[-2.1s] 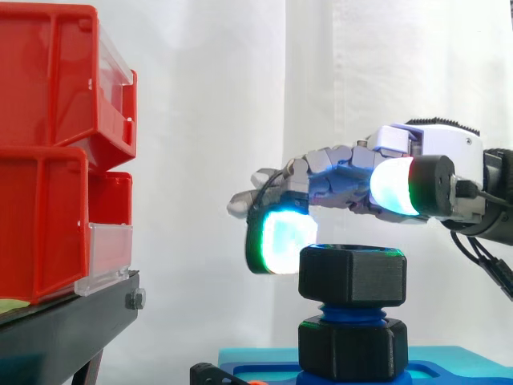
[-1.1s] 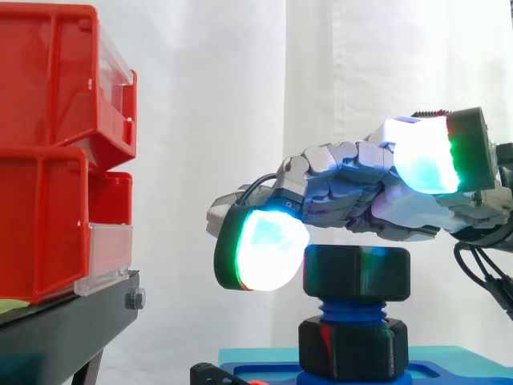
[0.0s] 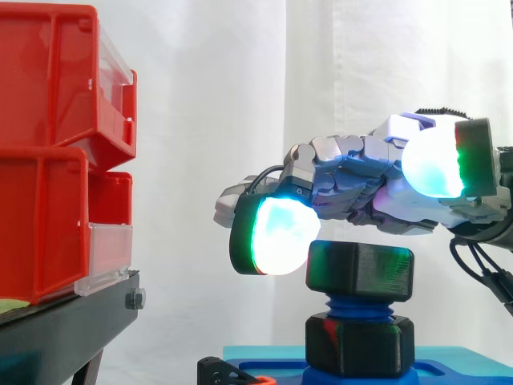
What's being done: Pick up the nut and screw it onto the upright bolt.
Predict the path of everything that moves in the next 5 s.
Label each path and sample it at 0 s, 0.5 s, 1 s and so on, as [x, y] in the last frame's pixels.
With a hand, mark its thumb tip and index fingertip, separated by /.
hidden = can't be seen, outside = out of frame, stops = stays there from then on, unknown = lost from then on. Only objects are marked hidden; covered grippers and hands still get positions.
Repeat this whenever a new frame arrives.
black hex nut: [360, 271] [362, 273] [360, 275] [354, 279] stops
five-fingered robot hand: [413, 164]/[279, 269] [413, 167]/[281, 266] [414, 165]/[293, 269] [417, 168]/[329, 273] [417, 130]/[296, 226] [417, 109]/[254, 206] [418, 119]/[236, 227] [412, 137]/[251, 250] [408, 149]/[272, 267] [404, 161]/[276, 264] [410, 184]/[275, 268]

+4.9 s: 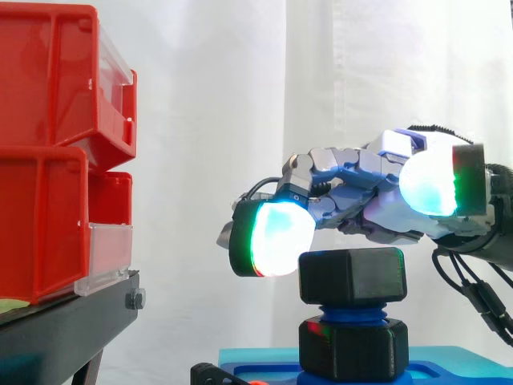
five-fingered robot hand: [410, 184]/[275, 269] [413, 185]/[278, 264] [417, 186]/[280, 259] [426, 162]/[274, 233] [425, 159]/[265, 240] [409, 182]/[250, 263] [409, 189]/[278, 275] [410, 195]/[306, 286] [411, 195]/[322, 287] [412, 173]/[292, 249] [419, 179]/[270, 257]

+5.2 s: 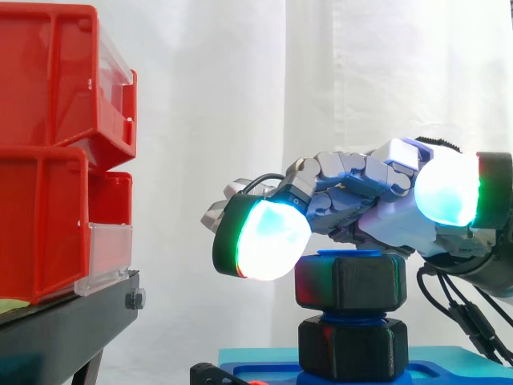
five-fingered robot hand: [424, 189]/[264, 273] [425, 204]/[259, 279] [426, 212]/[276, 282] [429, 226]/[323, 298] [432, 206]/[314, 268] [425, 209]/[281, 264] [422, 199]/[262, 255] [421, 197]/[254, 253] [421, 211]/[256, 268] [420, 226]/[258, 282] [418, 233]/[265, 291]

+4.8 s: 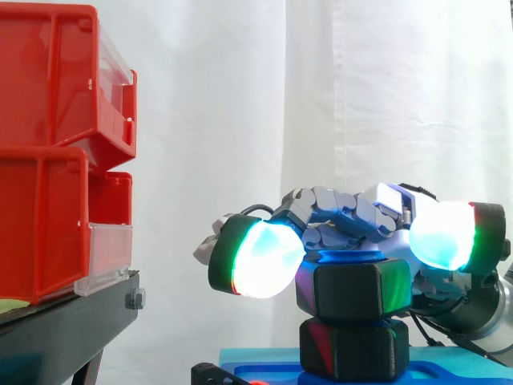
five-fingered robot hand: [420, 234]/[260, 291] [417, 228]/[279, 290] [416, 220]/[308, 288] [416, 189]/[315, 254] [410, 150]/[278, 202] [398, 172]/[244, 226] [395, 209]/[245, 270] [398, 225]/[263, 293] [401, 241]/[281, 316] [412, 247]/[274, 310] [423, 252]/[266, 305]

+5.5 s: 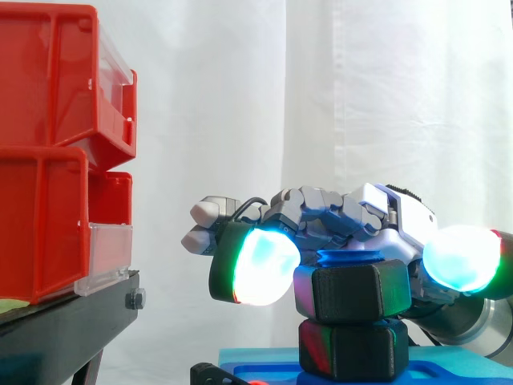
five-fingered robot hand: [434, 257]/[259, 299] [436, 240]/[275, 299] [435, 230]/[301, 294] [434, 209]/[281, 256] [428, 190]/[259, 238] [432, 199]/[255, 255] [437, 214]/[262, 275] [438, 226]/[275, 290] [437, 227]/[296, 287] [436, 224]/[312, 283] [435, 216]/[321, 280]

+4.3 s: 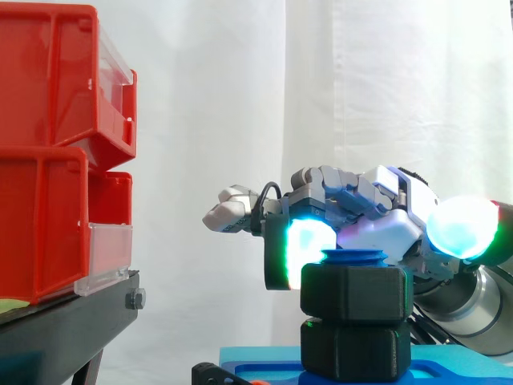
five-fingered robot hand: [437, 227]/[309, 285] [435, 219]/[318, 281] [434, 211]/[326, 277] [432, 201]/[316, 263] [430, 188]/[277, 234] [421, 196]/[258, 252] [425, 221]/[267, 299] [428, 228]/[277, 313] [424, 221]/[290, 305] [419, 211]/[305, 293] [416, 174]/[289, 243]

